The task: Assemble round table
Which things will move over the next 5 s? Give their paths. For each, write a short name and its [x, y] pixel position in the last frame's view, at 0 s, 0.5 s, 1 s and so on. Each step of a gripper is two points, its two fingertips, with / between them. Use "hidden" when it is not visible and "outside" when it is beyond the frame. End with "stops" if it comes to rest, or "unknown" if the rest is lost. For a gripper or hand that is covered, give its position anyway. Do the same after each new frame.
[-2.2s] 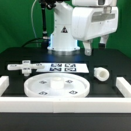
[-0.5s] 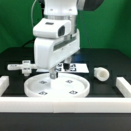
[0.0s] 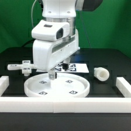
white round tabletop: [57, 86] [57, 86] [56, 87] [56, 87] [69, 88] [75, 89] [81, 90] [86, 90] [88, 90] stops
gripper: [53, 79]/[63, 70] [50, 87]/[60, 78] [53, 86]/[59, 80] [53, 86]/[59, 80] [67, 86]/[71, 80] [75, 88]/[79, 82] [79, 88]/[83, 82] [83, 88]/[87, 82] [87, 88]/[90, 82] [86, 90]/[91, 81] [82, 76]/[92, 69]

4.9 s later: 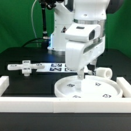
gripper: [83, 79]/[91, 71] [97, 68]/[109, 64] [98, 68]/[110, 64] [94, 67]/[112, 65] [95, 67]/[114, 66] [95, 67]/[112, 64] [95, 67]/[112, 64] [97, 69]/[114, 67] [96, 69]/[113, 68] [94, 70]/[111, 69] [97, 75]/[113, 73]

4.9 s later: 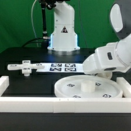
white round tabletop: [89, 90] [87, 89] [85, 88] stops
white cylindrical table leg: [101, 73] [101, 73] [102, 71] [100, 66] [97, 63] [93, 61] [93, 58] [93, 60] [92, 60] [89, 60] [86, 64]
gripper: [96, 74]/[113, 72] [98, 75]/[112, 73] [100, 75]/[110, 74] [97, 61]/[107, 60] [94, 59]/[105, 57] [87, 61]/[99, 59] [88, 59]/[100, 58] [88, 56]/[101, 55] [86, 49]/[100, 48] [83, 51]/[97, 51] [80, 56]/[94, 56]

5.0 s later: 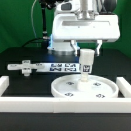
white cylindrical table leg: [86, 64] [86, 66] [86, 68] [87, 69] stops
gripper: [80, 56]/[94, 56] [80, 58]/[94, 57] [80, 61]/[94, 61] [80, 62]/[94, 62] [73, 55]/[95, 55] [72, 52]/[94, 52] [72, 53]/[94, 53] [74, 55]/[95, 53] [77, 57]/[97, 55] [78, 59]/[98, 57] [77, 62]/[97, 60]

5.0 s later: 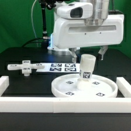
white round tabletop: [85, 87] [85, 87] [88, 87] stops
gripper: [77, 62]/[97, 60] [81, 62]/[94, 61] [81, 61]/[95, 61] [80, 60]/[94, 62] [83, 60]/[93, 62] [89, 59]/[92, 62] [90, 59]/[96, 62] [86, 61]/[100, 62] [83, 62]/[103, 62] [80, 63]/[103, 62] [80, 64]/[102, 61]

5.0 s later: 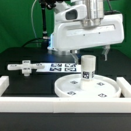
gripper: [80, 64]/[102, 61] [83, 65]/[97, 62] [84, 66]/[93, 61] [89, 67]/[88, 62] [91, 66]/[86, 63] [90, 66]/[86, 63] [88, 66]/[88, 63] [85, 65]/[92, 64] [84, 65]/[95, 64] [82, 64]/[96, 65] [82, 64]/[96, 65]

